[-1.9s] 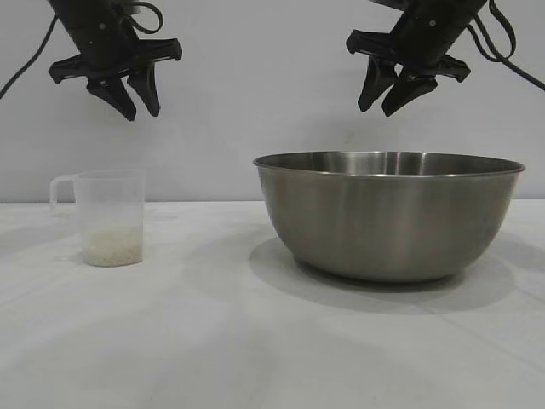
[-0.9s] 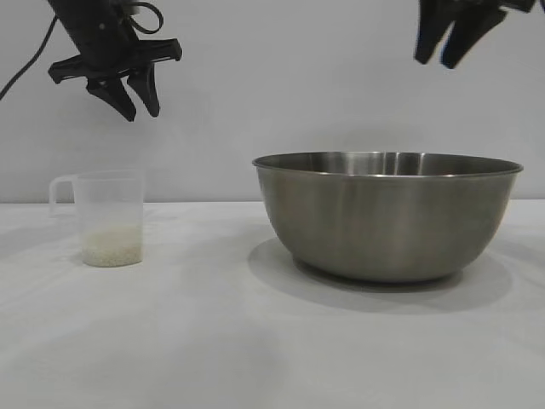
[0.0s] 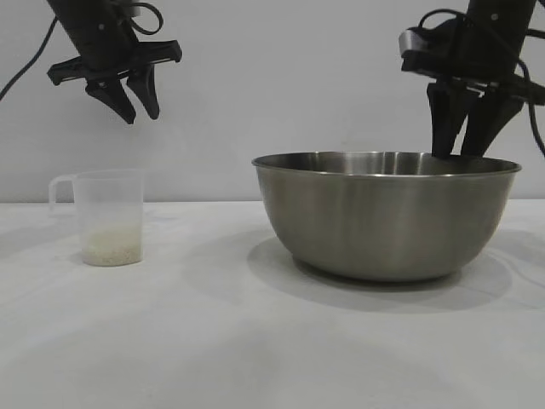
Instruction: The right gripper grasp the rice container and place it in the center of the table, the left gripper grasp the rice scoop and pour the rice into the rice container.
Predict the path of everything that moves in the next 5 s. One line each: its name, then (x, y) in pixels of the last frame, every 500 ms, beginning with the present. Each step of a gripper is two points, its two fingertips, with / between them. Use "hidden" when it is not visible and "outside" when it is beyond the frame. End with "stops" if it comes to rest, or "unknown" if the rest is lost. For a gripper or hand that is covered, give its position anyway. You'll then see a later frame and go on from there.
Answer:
stainless steel bowl: (387, 215) (324, 213) (274, 229) (272, 231) (282, 241) (286, 246) stops
right gripper: (441, 158)/(468, 165) (409, 173)/(420, 172) (373, 189)/(383, 186) (371, 172)/(381, 169) (386, 187)/(397, 185) (380, 152)/(411, 156) (438, 97)/(480, 105) outside outside outside outside

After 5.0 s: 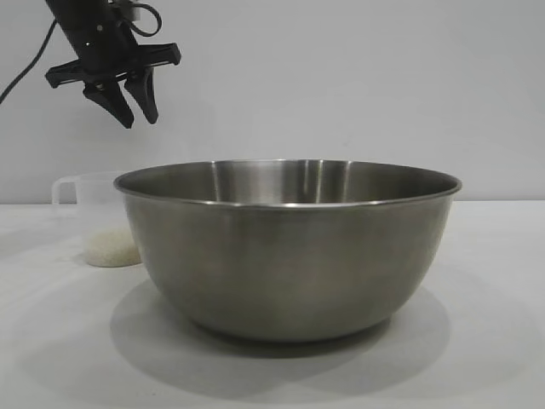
clear plastic measuring cup: (108, 217) (108, 217) (108, 217) (108, 217) (108, 217) (108, 217) (108, 217) (108, 217) (108, 217) (106, 217) (100, 200)
left gripper: (129, 127)/(153, 123) (119, 81)/(143, 77) (71, 67)/(88, 47) (16, 96)/(15, 45) (28, 169)/(11, 122) (23, 254)/(12, 216) (41, 243)/(34, 211) (60, 235)/(57, 207) (78, 224)/(81, 199) (92, 203)/(91, 192) (99, 175)/(96, 168)

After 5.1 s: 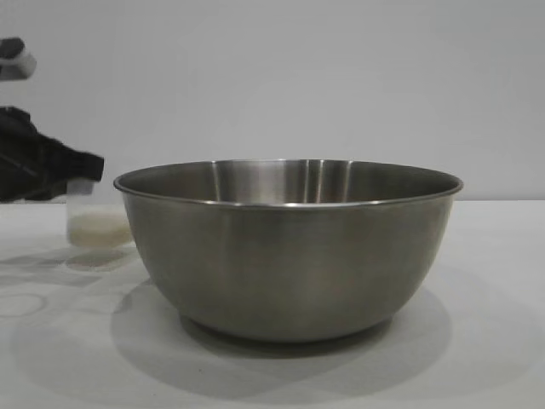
clear plastic measuring cup: (99, 197) (148, 121) (188, 83) (223, 78) (253, 78) (255, 95) (253, 106) (233, 91) (203, 69) (167, 60) (94, 149)
left gripper: (100, 170)/(97, 164) (129, 106)/(147, 91) (148, 89)/(203, 45) (229, 54)/(255, 26) (297, 28)/(301, 13) (303, 45)/(307, 29) (307, 58)/(312, 41) (274, 51)/(277, 37) (226, 41)/(225, 31) (174, 42)/(170, 36) (97, 125)/(92, 119)

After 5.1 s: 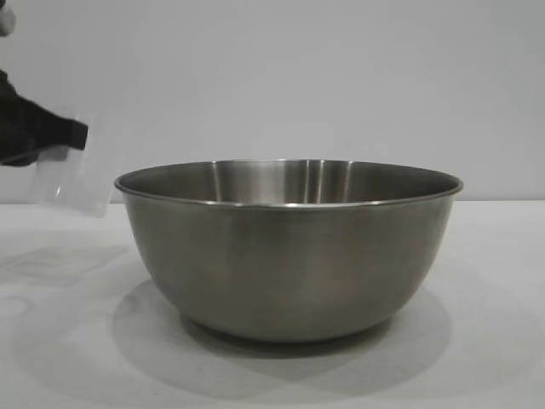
clear plastic measuring cup: (82, 164) (69, 231) stops
left gripper: (84, 139)/(80, 132) (55, 221)/(48, 215) (35, 251)/(17, 217) outside outside outside outside outside outside outside outside

